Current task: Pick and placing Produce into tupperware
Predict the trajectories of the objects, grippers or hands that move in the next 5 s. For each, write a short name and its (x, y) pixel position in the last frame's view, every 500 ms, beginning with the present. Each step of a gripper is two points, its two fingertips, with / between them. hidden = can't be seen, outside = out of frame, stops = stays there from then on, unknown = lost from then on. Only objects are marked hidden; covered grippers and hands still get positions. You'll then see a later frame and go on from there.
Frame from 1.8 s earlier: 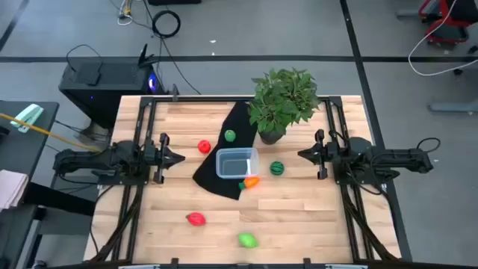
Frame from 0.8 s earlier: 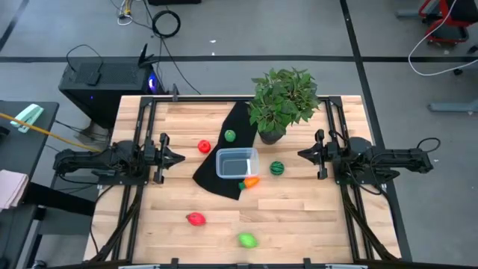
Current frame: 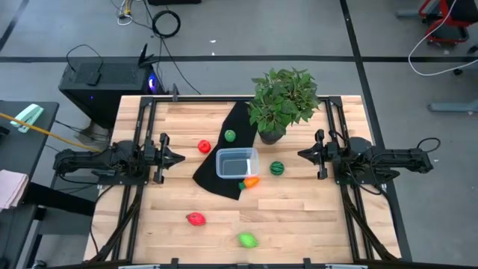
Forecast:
robot's left gripper: (185, 158)/(185, 159) (185, 158)/(185, 159) (184, 156)/(184, 158) (158, 137)/(158, 138) (166, 121)/(166, 123) (180, 104)/(181, 106) (189, 104)/(189, 106) (189, 104)/(190, 106) (201, 120)/(201, 122) (190, 133)/(192, 138) (195, 140)/(200, 151)
robot's right gripper: (297, 154)/(297, 152) (297, 154)/(297, 152) (297, 154)/(297, 152) (297, 154)/(297, 152) (298, 152)/(298, 151) (316, 150)/(315, 149) (304, 189)/(303, 188) (294, 203)/(293, 202) (292, 210)/(291, 208) (289, 216)/(288, 214) (291, 211)/(290, 207)

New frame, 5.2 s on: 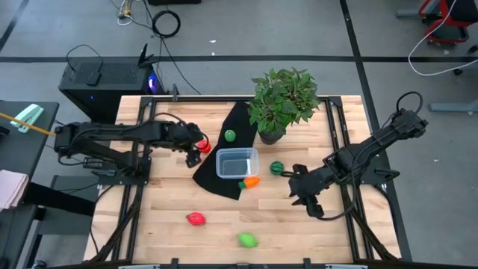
red toy tomato: (204, 146) (204, 146) (204, 146) (204, 146) (204, 146) (204, 146) (204, 146) (205, 146) (208, 142) (213, 136) (221, 138)
robot's left gripper: (197, 141)/(202, 152) (200, 139)/(203, 151) (200, 138)/(203, 153) (203, 138)/(207, 154) (204, 139)/(209, 154) (205, 141)/(210, 156) (205, 142)/(210, 157) (205, 143)/(209, 156) (206, 144)/(209, 155) (209, 136)/(212, 148) (222, 132)/(225, 144)
robot's right gripper: (292, 205)/(290, 197) (292, 201)/(289, 187) stops

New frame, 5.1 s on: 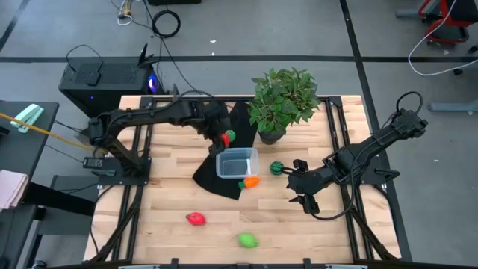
red toy tomato: (223, 140) (227, 150) (230, 158) (230, 162) stops
robot's left gripper: (223, 136)/(226, 149) (230, 147)/(232, 160) (231, 153)/(233, 166) (231, 156)/(232, 169) (229, 157)/(230, 170) (228, 157)/(229, 170) (228, 157)/(229, 171) (233, 151)/(234, 165) (223, 128)/(228, 142) (229, 125)/(230, 139) (227, 129)/(228, 142)

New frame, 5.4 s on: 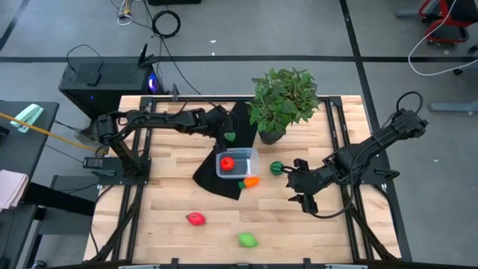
robot's left gripper: (228, 129)/(230, 141) (230, 129)/(232, 142) (231, 130)/(233, 141) (231, 131)/(232, 139) (233, 129)/(234, 137) (233, 128)/(234, 135) (231, 122)/(233, 131) (233, 129)/(235, 141) (235, 131)/(237, 142) (236, 133)/(237, 141) (235, 127)/(237, 135)

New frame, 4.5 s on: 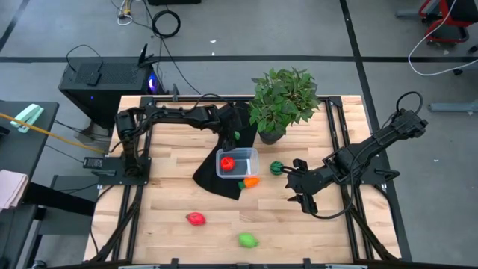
green toy cabbage: (235, 135) (235, 130) (237, 132) (242, 150) (242, 153) (241, 157) (239, 159) stops
robot's left gripper: (236, 133)/(237, 141) (235, 127)/(237, 135) (237, 127)/(239, 136) (242, 146)/(243, 155) (243, 152)/(244, 161) (241, 152)/(242, 161) (240, 154)/(240, 163) (240, 154)/(240, 164) (240, 152)/(240, 164) (241, 136)/(244, 149) (236, 133)/(240, 144)

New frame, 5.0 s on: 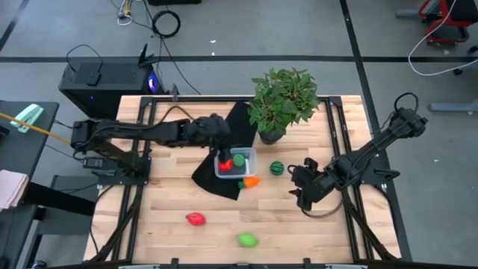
robot's left gripper: (236, 133)/(240, 144) (226, 126)/(230, 136) (219, 129)/(222, 139) stops
robot's right gripper: (289, 192)/(292, 181) (293, 189)/(297, 176) (286, 176)/(292, 165) (278, 171)/(285, 159) (273, 173)/(279, 162) (267, 177)/(270, 164) (265, 189)/(267, 175) (259, 189)/(261, 175) stops

